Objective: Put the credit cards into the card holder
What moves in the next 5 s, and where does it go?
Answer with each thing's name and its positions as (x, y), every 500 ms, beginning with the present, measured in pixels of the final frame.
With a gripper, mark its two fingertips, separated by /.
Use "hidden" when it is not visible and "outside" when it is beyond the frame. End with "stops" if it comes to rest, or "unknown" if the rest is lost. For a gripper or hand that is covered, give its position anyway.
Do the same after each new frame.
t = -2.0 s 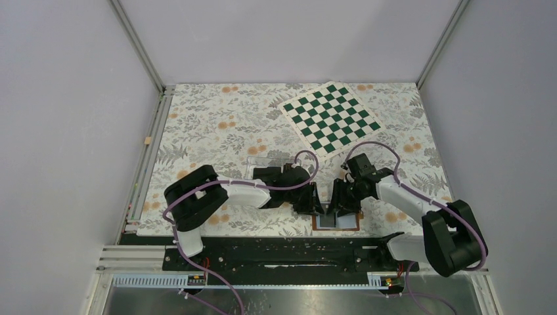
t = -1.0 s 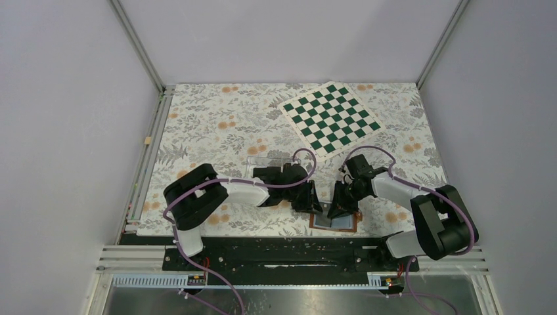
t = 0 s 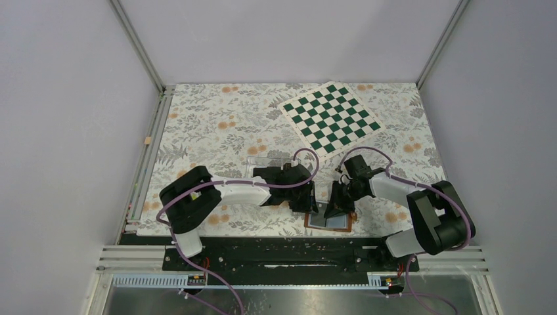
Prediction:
brown card holder with blue sleeves: (329, 217) (328, 217) (327, 217) (327, 217) (328, 218) (328, 219) (330, 219) (318, 215) (301, 210) (284, 212) (281, 212)
robot's left gripper: (310, 211)/(317, 211) (308, 211)/(314, 211) (307, 210)/(313, 210) (308, 211)/(315, 212) (309, 212)/(315, 212) (314, 212)/(319, 211) (317, 213)/(319, 213) (318, 207)/(319, 207) (300, 202)/(301, 202) (283, 206)/(284, 207) (293, 210)/(303, 215)

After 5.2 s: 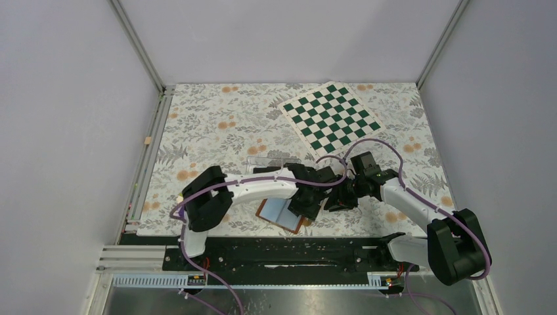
brown card holder with blue sleeves: (281, 212) (282, 212) (283, 213) (296, 214) (304, 215) stops
robot's left gripper: (299, 215)/(310, 220) (284, 202)/(294, 200) (254, 202)/(266, 200) (275, 215)/(286, 213) (276, 195)/(287, 192) (275, 164)/(281, 162) (284, 172)/(289, 171) (287, 173)/(289, 173) (287, 173)/(288, 173) (289, 170)/(290, 169) (284, 173)/(287, 173)
robot's right gripper: (325, 208)/(329, 209) (323, 210)/(327, 212) (321, 212)/(325, 213) (319, 206)/(325, 208) (316, 197)/(323, 199) (301, 174)/(308, 177) (299, 176)/(305, 178) stops

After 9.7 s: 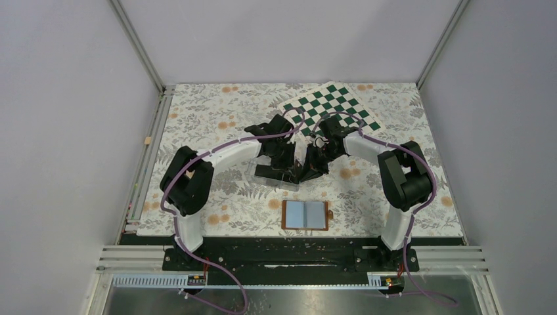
black credit card: (295, 170) (289, 160) (291, 178) (293, 180) (295, 178) (295, 182) (296, 185) (296, 185) (306, 207) stops
robot's left gripper: (294, 175)/(294, 175) (287, 164)/(288, 164) (289, 188)/(289, 187) (294, 182)/(294, 182) (294, 182)/(294, 181) (292, 187)/(292, 187) (294, 189)/(294, 188) (294, 190)/(294, 189) (278, 205)/(284, 202) (274, 215)/(278, 213) (279, 220)/(279, 220)
robot's right gripper: (299, 180)/(300, 180) (300, 169)/(312, 172) (308, 188)/(317, 192) (302, 182)/(304, 188) (304, 181)/(305, 185) (305, 181)/(306, 185) (300, 181)/(300, 184) (296, 186)/(296, 186) (307, 207)/(307, 207) (313, 212)/(313, 212) (310, 207)/(310, 207)

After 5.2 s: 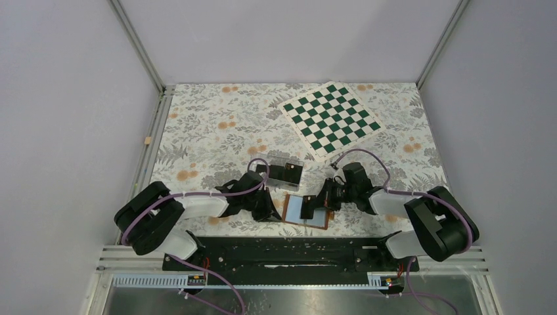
robot's left gripper: (281, 219)/(281, 219) (281, 220)/(283, 219) (284, 206)/(286, 205) (286, 209)/(286, 209) (287, 210)/(288, 209) (288, 210)/(289, 210) (289, 211)/(290, 210) stops

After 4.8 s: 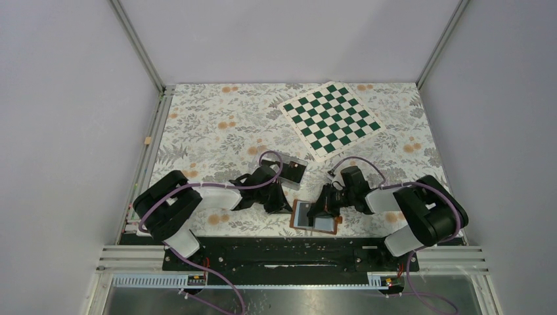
brown card holder with blue sleeves: (314, 217) (316, 216) (317, 218) (318, 220) (319, 220) (319, 220) (317, 221) (319, 223) (324, 224) (330, 226) (334, 227)
robot's left gripper: (292, 212)/(293, 211) (292, 215)/(292, 215) (292, 218)/(293, 218) (289, 215)/(297, 212) (288, 214)/(296, 210) (288, 214)/(298, 210) (294, 214)/(304, 210) (299, 218)/(308, 215) (312, 214)/(320, 212) (324, 219)/(331, 216) (326, 223)/(334, 219)
robot's right gripper: (308, 214)/(308, 215) (305, 210)/(312, 213) (307, 215)/(313, 217) (309, 214)/(321, 216) (317, 206)/(334, 209) (325, 208)/(340, 212) (323, 215)/(337, 219) (319, 213)/(332, 218) (318, 213)/(330, 218) (321, 214)/(335, 220) (328, 218)/(343, 225)

